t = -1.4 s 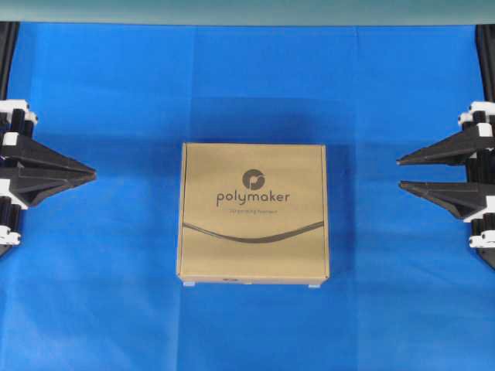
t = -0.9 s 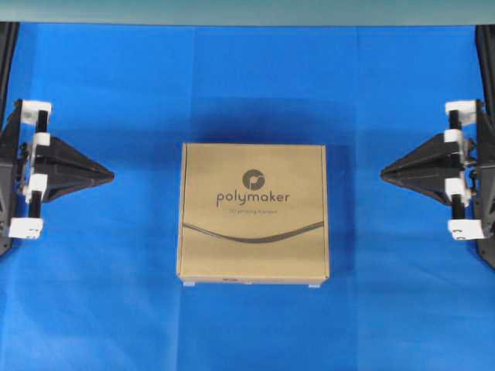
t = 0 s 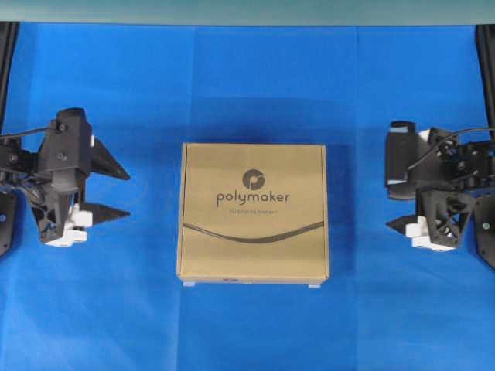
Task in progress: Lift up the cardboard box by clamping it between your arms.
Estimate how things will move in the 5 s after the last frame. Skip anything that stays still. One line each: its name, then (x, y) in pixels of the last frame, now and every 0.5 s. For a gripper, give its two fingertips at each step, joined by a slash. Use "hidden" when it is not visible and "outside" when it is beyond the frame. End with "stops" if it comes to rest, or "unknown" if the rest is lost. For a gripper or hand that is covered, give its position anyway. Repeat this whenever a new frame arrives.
brown Polymaker cardboard box: (254, 213) (254, 213) (254, 213) (254, 213) (254, 213) (253, 214) (253, 205) (256, 192) (262, 169) (269, 151) (274, 146)
left gripper: (130, 179)/(130, 213) (145, 185)/(145, 220) (161, 191)/(161, 226) (174, 196)/(174, 231) (181, 196)/(180, 231) (185, 196)/(183, 230) (179, 185)/(177, 221) (174, 166)/(171, 207) (166, 136)/(162, 183) (162, 110)/(158, 162) (163, 104)/(159, 156)
right gripper: (386, 187)/(386, 224) (367, 190)/(367, 226) (348, 193)/(348, 227) (332, 195)/(332, 229) (326, 196)/(328, 230) (323, 196)/(324, 231) (328, 185)/(330, 222) (340, 168)/(343, 209) (360, 140)/(363, 188) (379, 118)/(382, 171) (386, 113)/(390, 167)

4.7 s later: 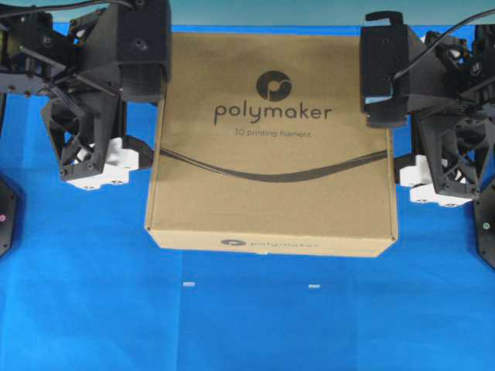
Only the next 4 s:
brown Polymaker cardboard box: (273, 146) (274, 146) (266, 164) (259, 183) (255, 195) (254, 204) (253, 211) stops
left gripper: (162, 104)/(159, 157) (164, 104)/(160, 156) (170, 128)/(166, 175) (176, 153)/(172, 195) (180, 170)/(177, 208) (183, 182)/(180, 218) (185, 192)/(183, 227) (187, 194)/(184, 228) (176, 191)/(174, 225)
right gripper: (385, 112)/(389, 166) (386, 113)/(390, 167) (366, 137)/(369, 185) (346, 161)/(348, 203) (334, 177)/(335, 215) (327, 187)/(329, 223) (322, 194)/(324, 229) (322, 196)/(324, 231) (331, 195)/(333, 229)

